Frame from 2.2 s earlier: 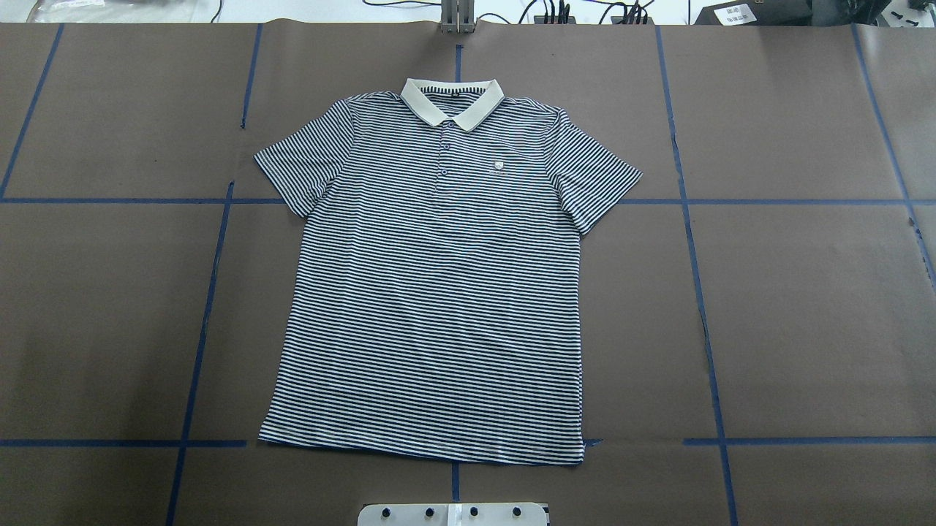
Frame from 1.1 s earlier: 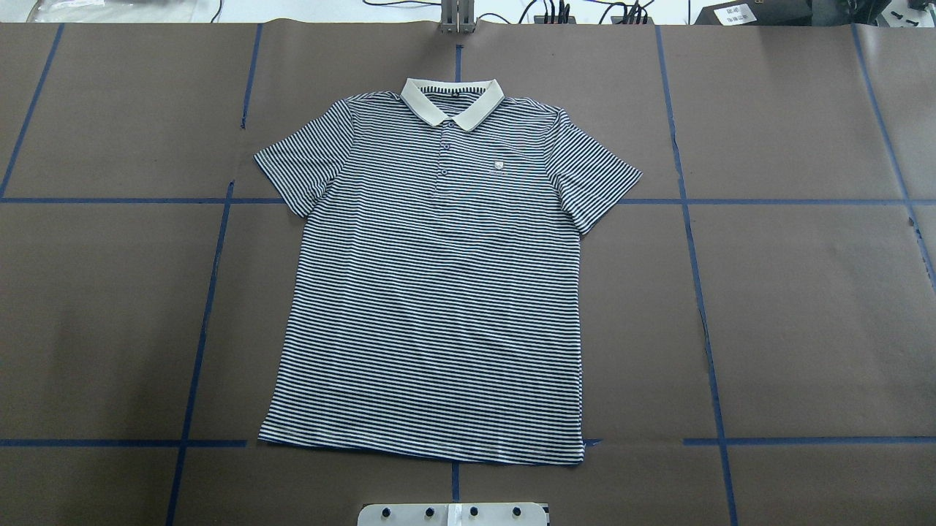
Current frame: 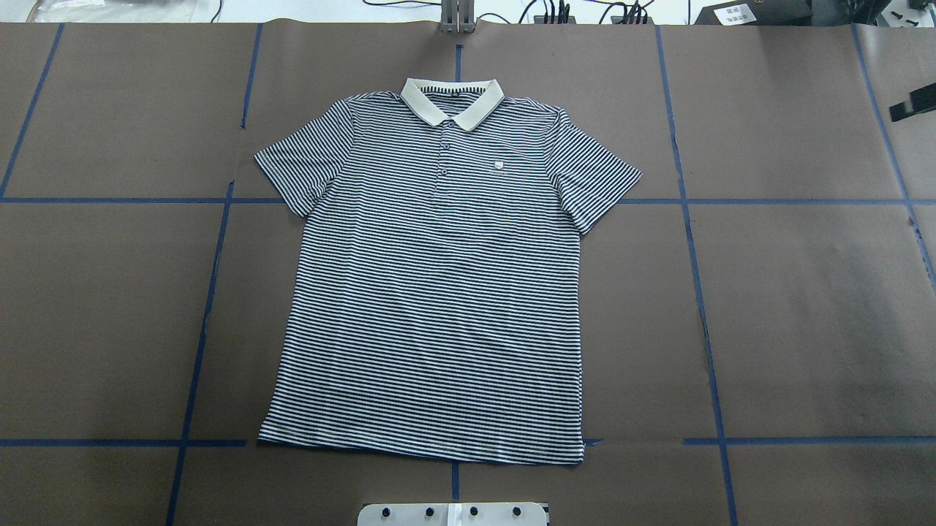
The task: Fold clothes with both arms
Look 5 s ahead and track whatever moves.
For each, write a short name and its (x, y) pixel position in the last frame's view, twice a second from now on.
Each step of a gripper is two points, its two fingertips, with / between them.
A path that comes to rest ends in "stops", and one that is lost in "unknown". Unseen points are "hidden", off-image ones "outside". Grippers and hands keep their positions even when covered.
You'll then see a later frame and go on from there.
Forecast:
robot's left gripper: outside outside outside outside outside outside outside outside outside outside outside/(32, 112)
robot's right gripper: (882, 115)/(929, 110) (712, 123)/(758, 128) (636, 150)/(666, 153) (626, 165)/(656, 167) (624, 173)/(653, 175) (625, 174)/(641, 176) (624, 169)/(624, 169) (558, 152)/(558, 152) (505, 150)/(505, 150) (480, 155)/(500, 161) (496, 133)/(547, 139)

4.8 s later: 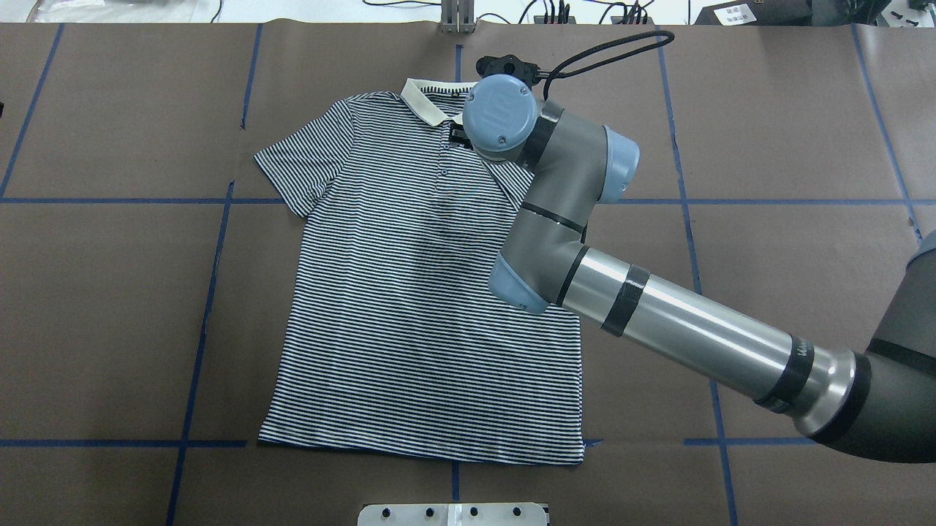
robot's left gripper: outside/(2, 109) (54, 98)/(100, 113) (176, 121)/(212, 124) (232, 138)/(263, 140) (248, 154)/(277, 156) (253, 157)/(275, 159) (272, 153)/(273, 153) (318, 135)/(319, 135) (379, 152)/(380, 152) (364, 153)/(396, 153) (330, 173)/(383, 177)
robot's right gripper: (476, 145)/(519, 152) (574, 119)/(627, 117) (697, 120)/(748, 111) (717, 123)/(766, 114) (719, 123)/(768, 115) (719, 124)/(768, 115) (719, 123)/(768, 114) (719, 123)/(768, 115) (719, 124)/(768, 115) (712, 124)/(762, 118) (635, 204)/(688, 210)

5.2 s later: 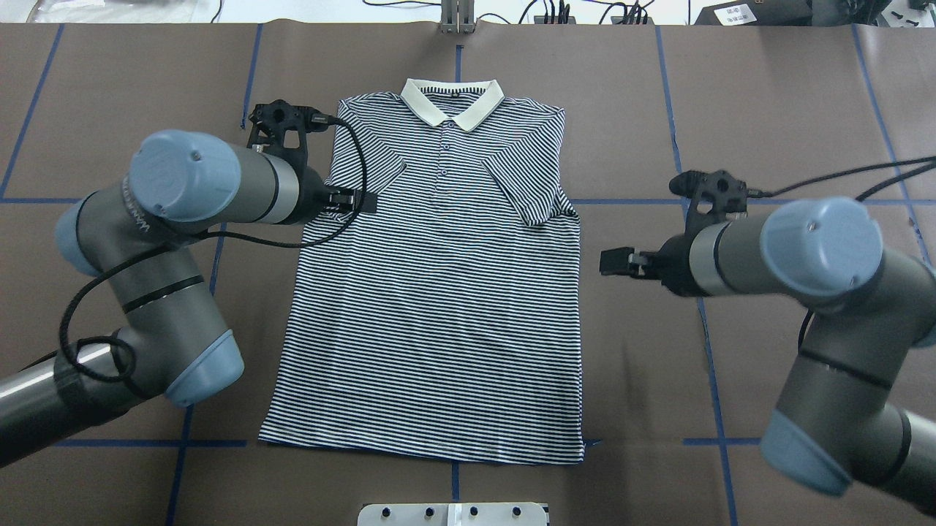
striped polo shirt: (436, 281) (436, 281) (436, 281) (436, 281) (436, 281) (436, 281) (436, 281) (436, 281) (436, 281) (435, 286) (434, 311)
robot's left gripper: (316, 200)/(370, 205) (281, 308)/(335, 310) (256, 388)/(298, 387) (251, 413)/(286, 412) (256, 420)/(285, 420) (264, 425)/(281, 425) (274, 425)/(274, 425) (276, 425)/(277, 425) stops
robot's right gripper: (605, 268)/(659, 277) (561, 394)/(618, 406) (556, 418)/(609, 429) (556, 418)/(609, 430) (556, 418)/(610, 430) (556, 418)/(610, 430) (557, 424)/(609, 435) (555, 437)/(592, 447) (557, 443)/(591, 451) (565, 446)/(583, 451) (576, 438)/(577, 439)

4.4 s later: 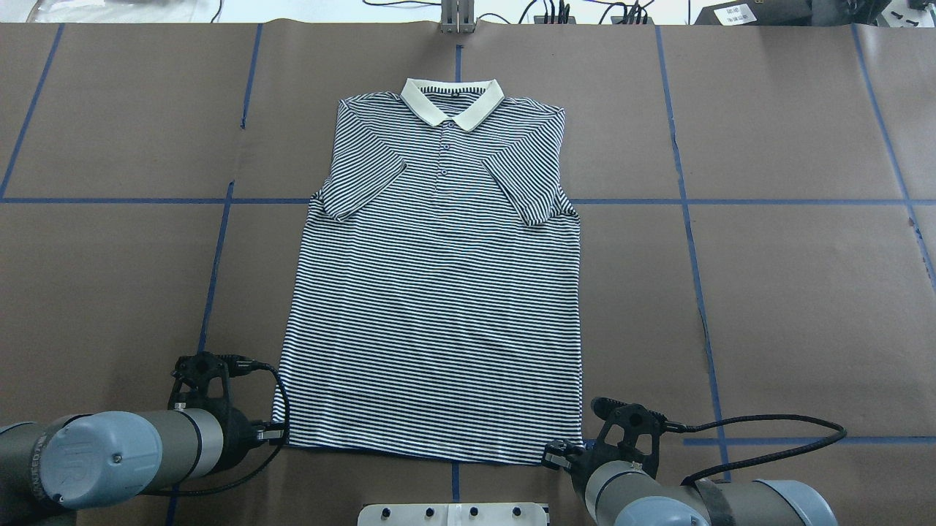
striped polo shirt: (436, 281) (434, 306) (433, 331) (431, 356) (432, 315) (432, 282) (431, 270) stops
robot's left gripper: (277, 427)/(278, 427) (281, 427)/(282, 427) (279, 437)/(280, 437) (220, 483)/(221, 483) (259, 404)/(260, 404) (268, 282)/(269, 282) (277, 197)/(278, 197) (277, 179)/(278, 180) (285, 194)/(286, 194) (284, 194)/(302, 197) (260, 224)/(312, 234)
robot's right gripper: (561, 445)/(587, 452) (574, 442)/(575, 442) (602, 434)/(603, 434) (648, 471)/(650, 472) (613, 409)/(615, 410) (578, 262)/(579, 263) (559, 198)/(560, 198) (555, 188)/(556, 189) (561, 192)/(562, 192) (555, 182)/(573, 187) (570, 163)/(619, 166)

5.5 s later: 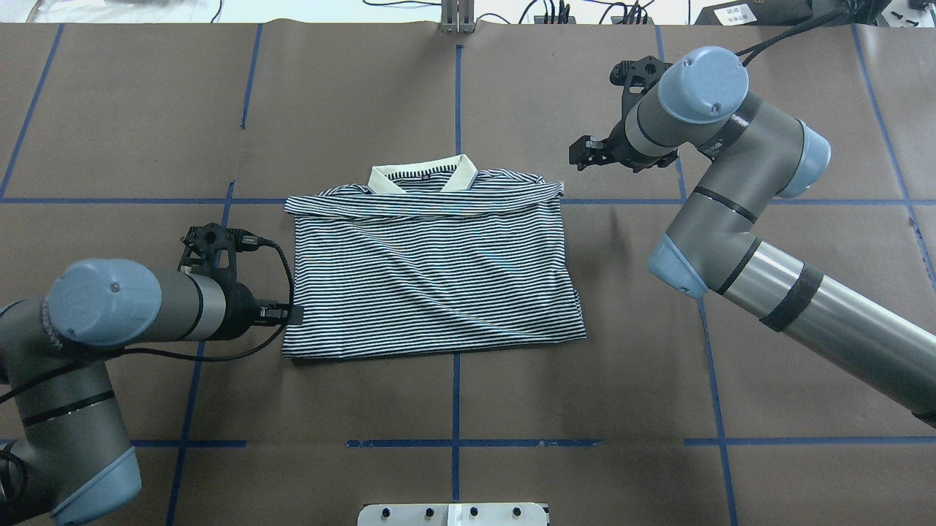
striped polo shirt: (430, 263) (430, 263) (430, 263) (421, 257) (404, 245) (370, 208) (346, 189) stops
robot's left gripper: (259, 309)/(304, 313) (287, 346)/(305, 345) (295, 348)/(297, 348) (282, 326)/(282, 326) (243, 218)/(243, 218) (240, 108)/(241, 109) (221, 83)/(226, 84) (179, 62)/(224, 83) stops
robot's right gripper: (580, 165)/(630, 167) (581, 166)/(631, 167) (582, 166)/(632, 168) (582, 165)/(633, 167) (582, 165)/(633, 167) (583, 163)/(633, 166) (578, 162)/(628, 166) (518, 148)/(560, 162) (444, 146)/(472, 161) (434, 162)/(461, 177) (439, 170)/(452, 177)

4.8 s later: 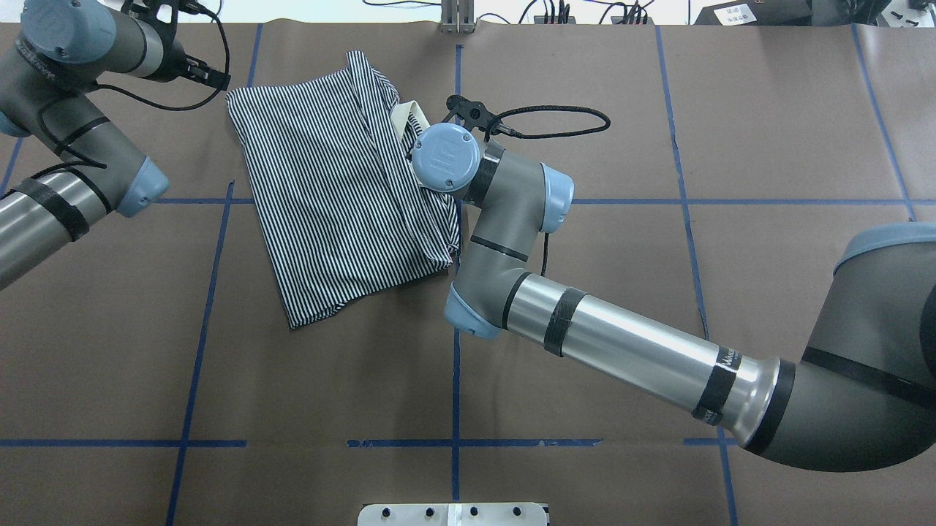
striped polo shirt: (344, 188) (345, 188) (407, 208) (447, 232) (451, 234) stops
robot's right gripper: (435, 168)/(458, 181) (450, 171)/(453, 173) (510, 212)/(514, 214) (550, 250)/(553, 252) (550, 250)/(566, 256) (510, 277)/(565, 286) (488, 327)/(540, 323) (505, 339)/(522, 333) (498, 339)/(515, 333) (501, 340)/(516, 334) (512, 330)/(513, 330)

